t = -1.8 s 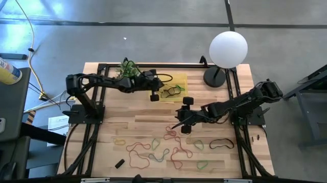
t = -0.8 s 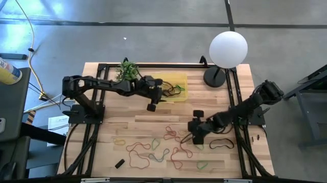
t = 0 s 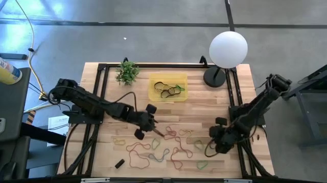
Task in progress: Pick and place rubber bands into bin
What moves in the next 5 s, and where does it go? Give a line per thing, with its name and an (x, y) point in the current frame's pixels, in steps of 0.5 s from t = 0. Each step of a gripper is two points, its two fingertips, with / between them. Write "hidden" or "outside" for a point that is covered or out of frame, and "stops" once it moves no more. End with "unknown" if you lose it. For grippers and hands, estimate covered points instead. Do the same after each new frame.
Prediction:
large black rubber band: (222, 144) (222, 144) (222, 144) (220, 142) (218, 140) (204, 131) (193, 114) (185, 101) (177, 89) (170, 85) (169, 85)
robot's left gripper: (158, 123)/(156, 126) (157, 125)/(156, 129) (158, 125)/(156, 128) (158, 124)/(157, 128) (157, 125)/(155, 128) (156, 124)/(154, 128) (156, 125)/(154, 128) (152, 131)/(151, 134) (148, 137)/(146, 140) (144, 137)/(143, 140) (143, 135)/(142, 138)
robot's right gripper: (212, 140)/(212, 135) (218, 141)/(219, 136) (219, 141)/(219, 137) (218, 140)/(219, 139) (214, 135)/(214, 135) (206, 127)/(206, 127) (195, 110)/(195, 110) (187, 92)/(187, 92) (177, 82)/(177, 82) (168, 79)/(168, 79) (168, 77)/(168, 76)

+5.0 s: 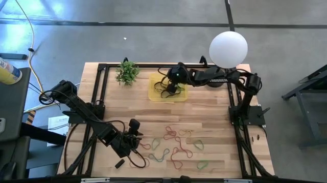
robot's left gripper: (143, 135)/(142, 138) (143, 134)/(142, 138) (138, 135)/(137, 138) (131, 138)/(129, 141) (125, 138)/(123, 141) (123, 137)/(121, 140) (125, 137)/(123, 140) (125, 138)/(123, 141) stops
robot's right gripper: (168, 77)/(168, 76) (168, 82)/(170, 79) (165, 92)/(166, 87) (160, 101)/(160, 97) (159, 113)/(158, 108) (162, 139)/(160, 135) (169, 142)/(167, 137) (183, 142)/(184, 137) (189, 141)/(190, 136) stops

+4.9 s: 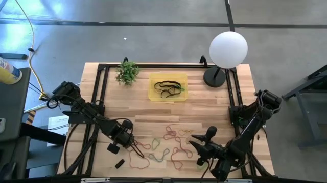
yellow rubber band: hidden hidden hidden (168, 115) (170, 98) (165, 93) stops
robot's left gripper: (125, 140)/(124, 140) (130, 139)/(130, 139) (144, 129)/(144, 129) (156, 112)/(156, 112) (162, 87)/(162, 87) (160, 84)/(160, 84) (163, 87)/(162, 92) (156, 107)/(154, 110) (147, 122)/(144, 126) (144, 128)/(142, 132) (144, 128)/(142, 132)
robot's right gripper: (189, 140)/(191, 135) (189, 140)/(191, 135) (191, 139)/(192, 134) (191, 139)/(192, 134) (191, 139)/(192, 134) (189, 136)/(191, 131) (188, 133)/(190, 128) (190, 132)/(191, 127) (197, 139)/(197, 134) (200, 143)/(200, 138) (200, 143)/(200, 138)

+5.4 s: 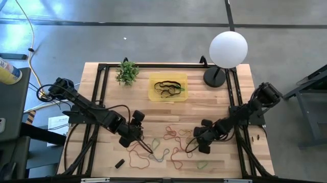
robot's left gripper: (143, 128)/(141, 132) (142, 128)/(140, 132) (142, 128)/(140, 132) (142, 127)/(139, 131) (142, 127)/(139, 131) (142, 126)/(140, 130) (143, 124)/(141, 128) (143, 124)/(141, 128) (143, 124)/(141, 128) (138, 134)/(136, 138) (138, 137)/(136, 141)
robot's right gripper: (198, 142)/(199, 137) (199, 141)/(199, 139) (200, 139)/(200, 139) (200, 133)/(200, 133) (196, 124)/(196, 124) (185, 107)/(185, 107) (180, 86)/(180, 86) (178, 86)/(179, 86) (176, 92)/(178, 87) (182, 110)/(182, 104) (194, 138)/(193, 133)

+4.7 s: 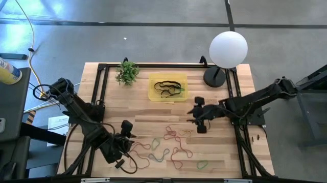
robot's left gripper: (136, 136)/(135, 141) (139, 137)/(137, 141) (140, 135)/(139, 140) (141, 135)/(140, 140) (141, 135)/(140, 140) (141, 135)/(140, 140) (141, 135)/(140, 139) (141, 135)/(140, 139) (140, 133)/(139, 137) stops
robot's right gripper: (186, 120)/(186, 115) (200, 147)/(199, 142) (203, 163)/(202, 158) (205, 165)/(205, 160) (206, 164)/(206, 159) (206, 162)/(206, 159) (206, 153)/(206, 153) (198, 140)/(198, 140) (185, 119)/(185, 119) (175, 93)/(175, 93) (176, 82)/(176, 82)

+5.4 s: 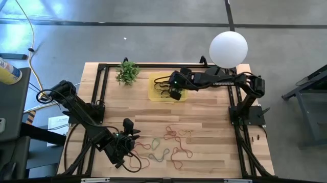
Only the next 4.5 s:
short wide black band: (120, 164) (120, 164) (120, 164) (120, 164) hidden hidden hidden hidden hidden (135, 123)
robot's left gripper: (140, 132)/(140, 136) (140, 133)/(139, 137) (128, 150)/(126, 154) (124, 155)/(122, 160) (121, 162)/(121, 167) (117, 161)/(117, 166) (121, 162)/(121, 167) (120, 161)/(120, 165) (118, 157)/(118, 157) (128, 134)/(128, 134)
robot's right gripper: (174, 83)/(174, 83) (171, 87)/(173, 82) (167, 111)/(167, 104) (172, 124)/(171, 119) (179, 129)/(177, 124) (180, 131)/(179, 126) (180, 131)/(179, 127) (179, 132)/(178, 127) (179, 131)/(178, 127) (178, 128)/(177, 123)

